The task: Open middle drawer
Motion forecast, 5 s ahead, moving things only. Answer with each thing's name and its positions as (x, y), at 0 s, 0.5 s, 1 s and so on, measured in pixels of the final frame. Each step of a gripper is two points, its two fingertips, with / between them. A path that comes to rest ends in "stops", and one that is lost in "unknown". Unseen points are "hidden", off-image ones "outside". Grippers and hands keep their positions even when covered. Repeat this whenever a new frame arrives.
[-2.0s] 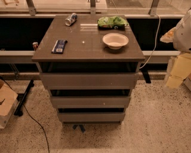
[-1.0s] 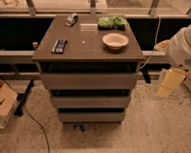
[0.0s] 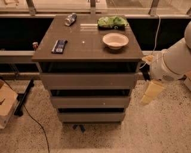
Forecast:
robot gripper: (142, 59)/(142, 104) (138, 67)/(136, 109) (133, 73)/(127, 111) (131, 73)/(123, 111) (126, 74)/(118, 110) (122, 78)/(114, 111) (122, 83)/(113, 115) (122, 86)/(113, 115) (121, 88)/(112, 117) (119, 91)/(110, 119) (116, 92)/(107, 118)

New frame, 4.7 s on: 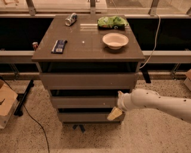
grey drawer: (90, 100) (90, 100) (90, 100) (90, 100) (90, 101) (90, 102) stops
robot gripper: (118, 91)/(109, 119) (115, 92)/(106, 118) (112, 92)/(104, 115) (111, 92)/(103, 113) (110, 95)/(105, 110) (110, 97)/(107, 107) (110, 99)/(106, 110) (111, 97)/(105, 115) (109, 93)/(101, 114) (108, 94)/(99, 115) (108, 96)/(98, 117)

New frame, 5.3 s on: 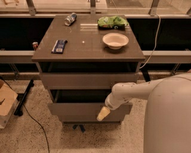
grey drawer: (90, 104) (90, 104) (90, 104) (90, 104) (90, 105) (90, 106) (90, 107) stops
robot gripper: (108, 97)/(98, 120) (108, 96)/(99, 118) (108, 95)/(98, 116) (108, 97)/(99, 114) (108, 101)/(102, 113) (107, 104)/(103, 114) (107, 106)/(101, 120) (111, 104)/(101, 121) (111, 105)/(102, 124) (112, 106)/(103, 125) (111, 109)/(105, 123)

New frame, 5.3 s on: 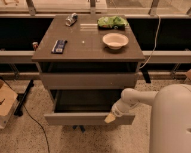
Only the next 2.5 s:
grey drawer: (90, 108) (90, 109) (90, 111) (90, 112) (90, 115) (89, 118)
robot gripper: (111, 111)/(106, 121) (112, 110)/(103, 128) (114, 114)/(103, 134) (114, 116)/(102, 135) (115, 122)/(103, 138) (117, 127)/(103, 144)

